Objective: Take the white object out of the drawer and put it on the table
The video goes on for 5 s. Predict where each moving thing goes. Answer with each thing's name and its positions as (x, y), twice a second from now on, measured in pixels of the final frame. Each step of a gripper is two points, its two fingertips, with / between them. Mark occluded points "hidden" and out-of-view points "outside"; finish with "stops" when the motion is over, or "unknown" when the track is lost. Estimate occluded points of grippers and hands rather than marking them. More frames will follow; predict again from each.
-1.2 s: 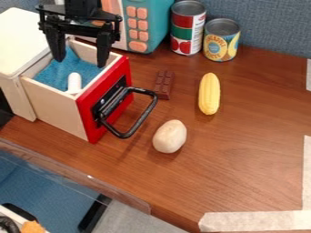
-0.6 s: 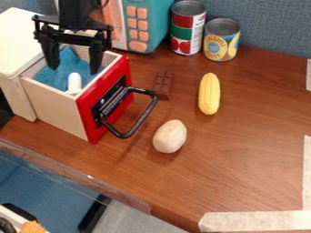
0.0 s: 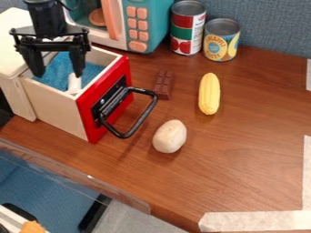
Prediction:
white plastic brush: (74, 89) (74, 89) (74, 89) (74, 89) (74, 89) (74, 89) (73, 89) (73, 89) (76, 92) (77, 91) (80, 80)
wooden drawer with red front: (81, 91) (81, 91) (81, 91) (81, 91) (81, 91) (81, 91) (81, 91) (81, 92) (83, 93) (83, 94) (85, 99)
black robot gripper: (39, 76)/(79, 76) (44, 74)/(82, 71) (47, 79)/(85, 76) (50, 82)/(87, 80) (52, 82)/(88, 80) (56, 79)/(82, 79) (62, 79)/(76, 79) (66, 83)/(75, 83) (62, 98)/(90, 97) (64, 96)/(90, 95) (67, 80)/(93, 78)

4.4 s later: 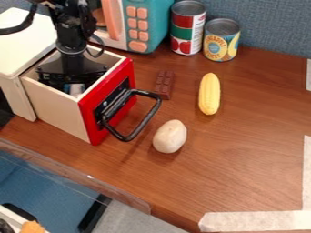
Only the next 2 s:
white plastic brush: (76, 93) (80, 82) (98, 88) (139, 119) (180, 150)
wooden drawer with red front: (83, 93) (85, 98) (86, 100) stops
black robot gripper: (63, 99)/(89, 98) (67, 83)/(92, 82) (85, 86)/(111, 85) (128, 115)/(153, 117) (170, 145)/(195, 150)

